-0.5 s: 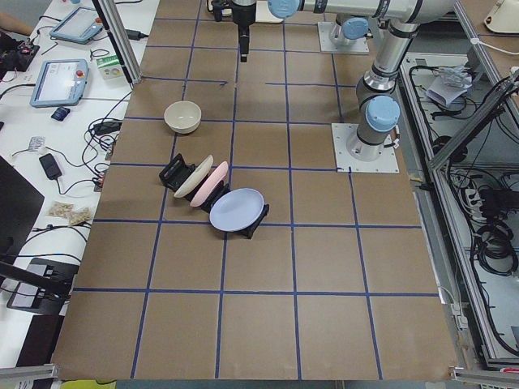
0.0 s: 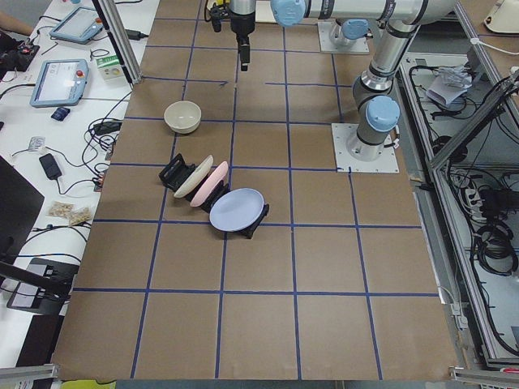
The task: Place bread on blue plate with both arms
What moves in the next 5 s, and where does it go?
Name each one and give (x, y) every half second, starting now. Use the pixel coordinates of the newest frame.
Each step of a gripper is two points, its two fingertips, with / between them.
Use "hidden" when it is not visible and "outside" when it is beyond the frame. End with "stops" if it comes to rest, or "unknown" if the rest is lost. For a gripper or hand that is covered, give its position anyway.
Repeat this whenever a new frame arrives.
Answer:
blue plate: (237, 210) (237, 210) (237, 210) (237, 210) (237, 210) (237, 210) (237, 210) (236, 209) (237, 208) (247, 198) (258, 189)
right gripper: (244, 71)/(245, 67) (255, 120)/(258, 114) (264, 169)/(269, 160) (259, 216)/(265, 206) (257, 219)/(263, 210) (254, 223)/(261, 214) (252, 226)/(259, 219) (251, 225)/(256, 220) (251, 223)/(254, 220) (262, 212)/(264, 209) (272, 202)/(275, 199)

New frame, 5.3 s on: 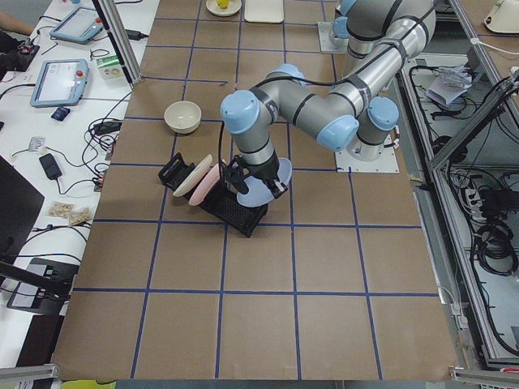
blue plate: (264, 182) (258, 143) (252, 104) (247, 77) stops
yellow ridged bread: hidden hidden hidden (243, 6) (240, 23) (240, 42) (242, 61) (246, 71) (247, 74) stops
right gripper: (278, 195)/(281, 192) (268, 157)/(270, 153) (258, 118)/(259, 115) (250, 90)/(250, 87) (247, 91)/(247, 87) (243, 90)/(243, 86) (238, 89)/(239, 85) (239, 79)/(240, 75) (239, 72)/(239, 68) (237, 69)/(237, 65) (238, 65)/(238, 61)
left gripper: outside outside outside outside (233, 32)/(232, 28) (234, 44)/(234, 40) (236, 63)/(236, 59) (240, 72)/(240, 68) (243, 69)/(243, 64) (245, 61)/(245, 56) (244, 51)/(244, 46)

